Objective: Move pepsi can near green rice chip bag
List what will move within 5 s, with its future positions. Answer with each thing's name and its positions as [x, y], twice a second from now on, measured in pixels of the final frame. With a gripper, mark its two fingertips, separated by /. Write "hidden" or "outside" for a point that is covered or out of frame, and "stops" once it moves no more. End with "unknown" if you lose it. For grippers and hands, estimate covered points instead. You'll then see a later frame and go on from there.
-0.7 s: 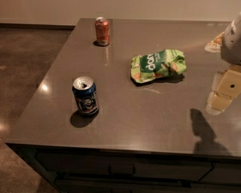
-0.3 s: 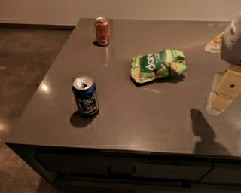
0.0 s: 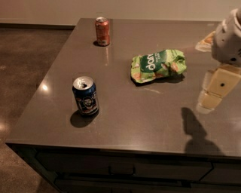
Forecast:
blue pepsi can: [86, 96] [86, 96] [86, 96] [86, 96] [86, 96] [86, 96] [86, 96] [105, 86] [128, 78] [142, 78] [148, 79]
robot gripper: [203, 110]/[197, 47] [165, 113]/[161, 53] [135, 116]/[134, 59] [110, 119]/[112, 65] [84, 122]/[89, 72] [77, 115]/[81, 79] [75, 103]/[79, 85] [96, 90]/[99, 74] [119, 80]/[121, 66] [134, 79]/[135, 66] [140, 80]/[141, 67]

